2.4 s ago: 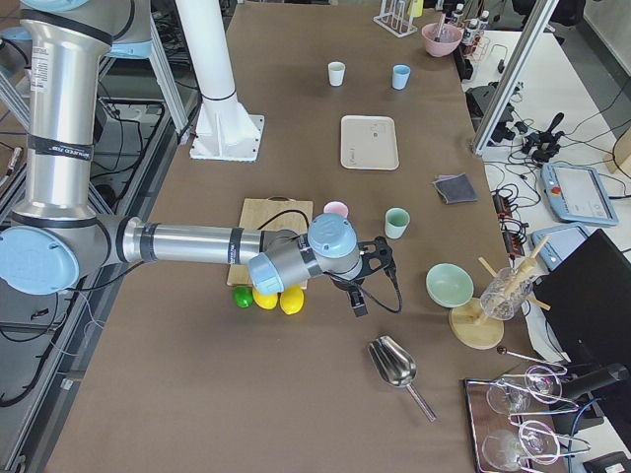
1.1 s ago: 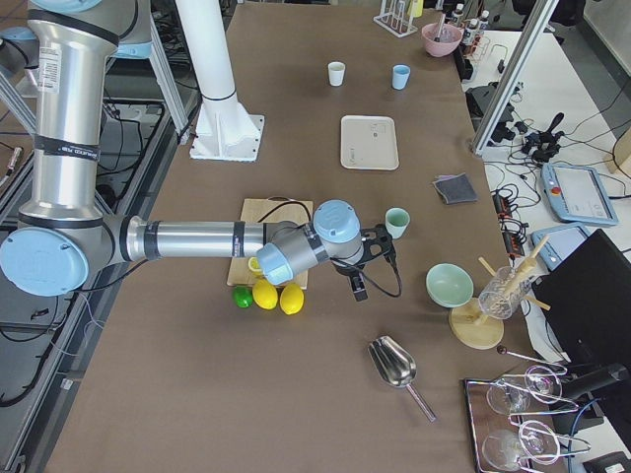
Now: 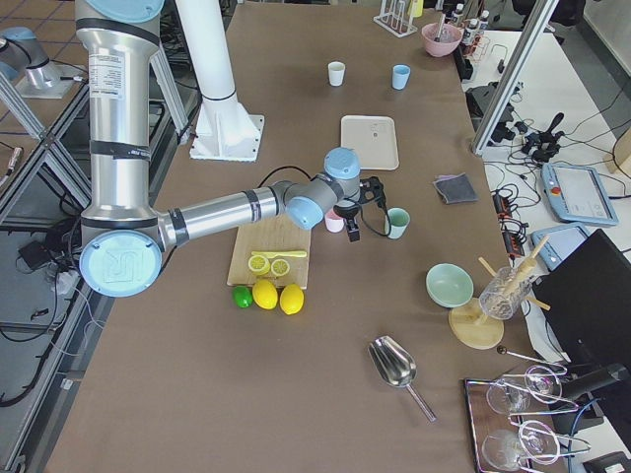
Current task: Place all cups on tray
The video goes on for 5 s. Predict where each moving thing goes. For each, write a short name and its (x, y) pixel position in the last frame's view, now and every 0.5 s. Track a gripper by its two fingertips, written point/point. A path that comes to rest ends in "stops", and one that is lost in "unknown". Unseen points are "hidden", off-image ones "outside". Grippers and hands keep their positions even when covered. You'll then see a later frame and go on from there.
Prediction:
pink cup: (335, 217) (335, 217) (334, 218) (337, 208) (343, 189) (348, 161) (347, 153) (348, 149) stops
robot's left gripper: outside outside outside outside (362, 2)/(359, 11) (356, 28)/(354, 37) (349, 41)/(346, 51) (346, 48)/(341, 59) (342, 51)/(338, 61) (339, 57)/(336, 62) (338, 60)/(338, 60)
robot's right gripper: (345, 213)/(353, 238) (337, 211)/(345, 234) (336, 217)/(342, 233) (338, 221)/(339, 222) (345, 200)/(345, 200) (352, 165)/(353, 166) (353, 152)/(353, 153) (349, 153)/(349, 154) (355, 134)/(358, 146) (360, 121)/(365, 142) (362, 129)/(365, 151)

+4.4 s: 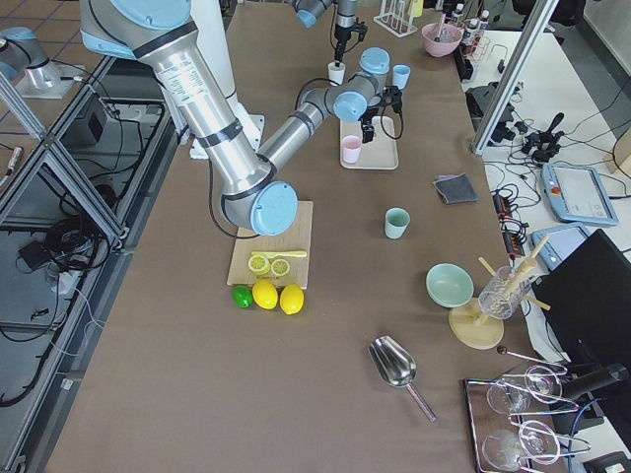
green cup: (396, 223) (396, 223) (396, 223) (396, 223) (396, 223) (396, 223) (395, 222) (394, 222) (394, 201) (391, 171) (381, 155)
cream cup: (336, 74) (338, 73) (344, 82) (354, 98) (363, 112) stops
robot's left gripper: (339, 55)/(336, 62) (338, 60)/(338, 60) (346, 62)/(346, 62) (362, 82)/(362, 83) (364, 98)/(364, 98) (364, 93)/(362, 101) (362, 82)/(359, 93) (361, 69)/(360, 80) (372, 55)/(370, 66) (393, 43)/(390, 54) (399, 49)/(397, 59)
robot's right gripper: (360, 121)/(365, 141) (362, 127)/(365, 149) (364, 148)/(368, 170) (379, 180)/(384, 202) (390, 207)/(395, 230) (400, 215)/(404, 237) (403, 222)/(405, 242) (394, 230)/(395, 236) (397, 208)/(397, 210) (390, 165)/(390, 166) (380, 150)/(380, 151)

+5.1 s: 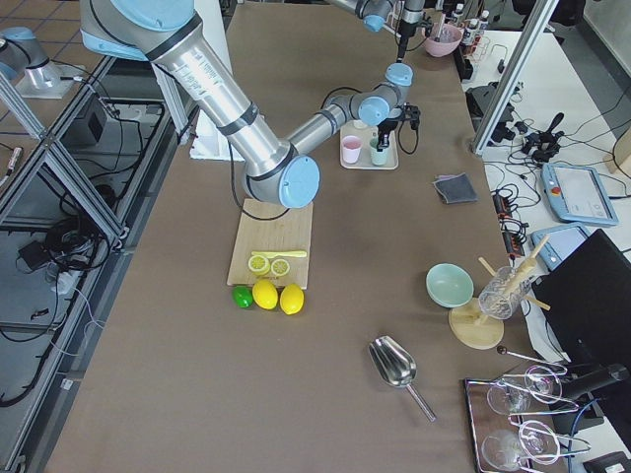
blue cup: hidden hidden (400, 77) hidden hidden hidden (385, 117) stops
robot's left gripper: (400, 49)/(397, 60) (401, 53)/(399, 63) (400, 60)/(398, 69) (400, 70)/(400, 70) (399, 82)/(399, 82) (382, 102)/(382, 103) (389, 96)/(389, 102) (390, 62)/(393, 71) (391, 37)/(390, 45) (389, 11)/(386, 18) outside/(376, 2)
robot's right gripper: (379, 148)/(379, 150) (381, 137)/(382, 152) (388, 131)/(389, 151) (389, 131)/(390, 151) (390, 139)/(391, 160) (392, 165)/(393, 187) (393, 171)/(394, 194) (399, 190)/(402, 215) (396, 233)/(402, 260) (382, 266)/(389, 296) (376, 280)/(382, 311)

